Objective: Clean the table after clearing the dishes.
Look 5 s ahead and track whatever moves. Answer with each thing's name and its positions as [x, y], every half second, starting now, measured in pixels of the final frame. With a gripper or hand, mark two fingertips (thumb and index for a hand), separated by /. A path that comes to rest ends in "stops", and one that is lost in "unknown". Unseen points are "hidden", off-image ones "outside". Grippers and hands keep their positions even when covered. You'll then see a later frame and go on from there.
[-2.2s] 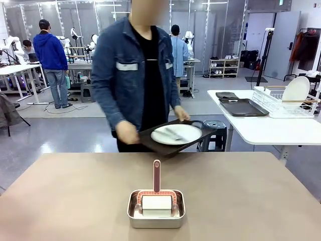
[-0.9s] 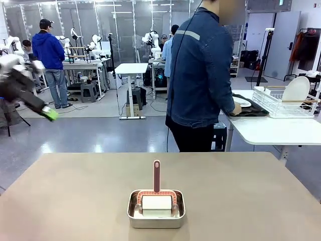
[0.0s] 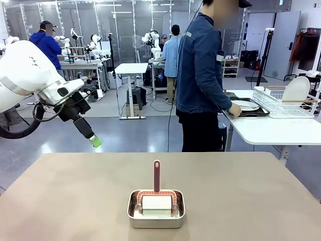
pink lint roller: [157, 191] [157, 191] [157, 191] [157, 191] [157, 191] [157, 191] [157, 191] [157, 191] [156, 191] [155, 185] [145, 159]
metal fork: [243, 104] [243, 104] [243, 104] [241, 96] [244, 83] [246, 72] [247, 71] [254, 68] [263, 83] [264, 89] [264, 91]
dark gray dishcloth: [227, 95] [227, 95] [226, 94] [230, 85] [239, 79] [241, 76] [242, 74] [239, 77] [229, 84] hidden hidden
hand (person's right) on the left: [241, 110]/[238, 116] [243, 104]/[241, 109] [245, 105]/[242, 109] [244, 97]/[241, 101] [242, 86]/[239, 91] [242, 77]/[241, 82] [243, 75]/[242, 79] [252, 71]/[252, 76] [264, 77]/[264, 82] [250, 95]/[247, 99] [244, 104]/[240, 108]
hand (person's left) on the right: [226, 91]/[227, 94] outside outside outside outside [237, 72]/[240, 75] [236, 70]/[241, 72] outside outside outside outside
robot's left gripper: [98, 146]/[96, 140] [100, 148]/[100, 142] [131, 152]/[133, 144] [147, 152]/[149, 144] [155, 159]/[157, 151] [158, 167]/[159, 160] [156, 178]/[158, 171] [157, 181]/[157, 179] [157, 181]/[157, 179] [156, 179]/[157, 178] [145, 147]/[144, 146]

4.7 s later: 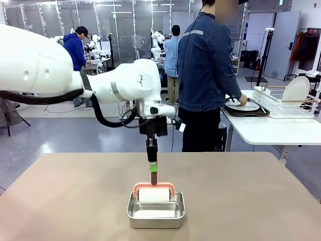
pink lint roller: [154, 183] [134, 164] [111, 172] [114, 167] [114, 169] [108, 173] [102, 177] [94, 180] [75, 177] [56, 174] [41, 166]
metal table knife: [239, 105] [241, 100] [244, 88] [242, 84] [243, 79] [242, 80] [240, 81] [241, 82] [248, 82] [256, 82] [262, 83]
dark gray dishcloth: hidden hidden [237, 82] [243, 83] [240, 78] [240, 79] [240, 81] [239, 82] [234, 85] [230, 88] [226, 90]
hand (person's right) on the left: [245, 102]/[240, 106] [244, 99]/[240, 103] [243, 88]/[240, 93] [240, 84]/[238, 89] [241, 80]/[239, 85] [239, 81]/[237, 86] [238, 82]/[236, 87] [238, 82]/[237, 88] [249, 82]/[247, 87] [260, 82]/[257, 87] [263, 88]/[260, 93]
robot's left gripper: [154, 171]/[155, 170] [125, 139]/[123, 139] [106, 159]/[102, 159] [108, 152]/[104, 153] [110, 157]/[106, 160] [115, 165]/[112, 168] [106, 171]/[104, 174] [82, 173]/[80, 176] [54, 170]/[51, 173] [34, 166]/[30, 168] [33, 157]/[28, 158]

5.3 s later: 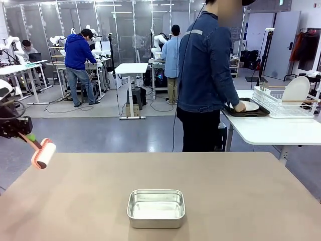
pink lint roller: [41, 151] [42, 155] [42, 155] [42, 155] [80, 128] [139, 147] [159, 171] [159, 170] [160, 183] [160, 194] [161, 192]
white plate: [243, 105] [245, 99] [252, 91] [246, 91] [247, 87] [253, 87] [256, 84] [285, 72] [289, 85] [289, 93] [290, 93]
dark gray dishcloth: hidden [243, 87] [244, 89] [255, 88] [251, 80] [243, 82] [236, 83] hidden hidden hidden [228, 94]
hand (person's right) on the left: [245, 107]/[243, 112] [247, 97]/[245, 102] [250, 89]/[246, 94] [244, 88]/[241, 93] [246, 86]/[241, 90] [249, 86]/[245, 91] [252, 84]/[248, 88] [284, 73]/[281, 79] [292, 79]/[290, 85] [298, 83]/[296, 90] [224, 124]/[220, 129]
hand (person's left) on the right: outside [238, 83]/[241, 86] [238, 85]/[243, 88] [248, 86]/[255, 87] [241, 77]/[246, 80] [238, 77]/[242, 81] [236, 77]/[239, 80] outside outside outside [226, 90]/[229, 92]
robot's left gripper: [32, 140]/[27, 141] [33, 142]/[28, 144] [33, 143]/[28, 144] [34, 142]/[29, 143] [75, 115]/[73, 113] [134, 135]/[134, 130] [159, 160]/[160, 155] [159, 159]/[160, 155] [162, 172]/[163, 168] [160, 184]/[161, 180] [162, 182]/[163, 179]

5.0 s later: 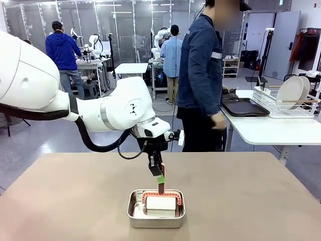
hand (person's right) on the left: [224, 124]/[220, 129] [208, 127]/[200, 130] [213, 124]/[205, 128] [200, 125]/[195, 130] [117, 134]/[114, 139] [128, 136]/[126, 141] [134, 143]/[132, 148] [128, 143]/[127, 148] [124, 144]/[123, 149] stops
hand (person's left) on the right: [226, 90]/[229, 92] outside outside [204, 117]/[206, 120] [188, 131]/[190, 135] [172, 140]/[173, 145] [191, 143]/[192, 148] [185, 146]/[186, 150] [179, 147]/[181, 152] stops
robot's left gripper: [162, 182]/[163, 179] [161, 182]/[161, 175] [159, 181]/[158, 168] [159, 180]/[159, 167] [160, 180]/[160, 167] [157, 167]/[153, 157] [103, 112]/[100, 123] [16, 127]/[25, 145] [1, 145]/[10, 163] [3, 145]/[13, 163] outside

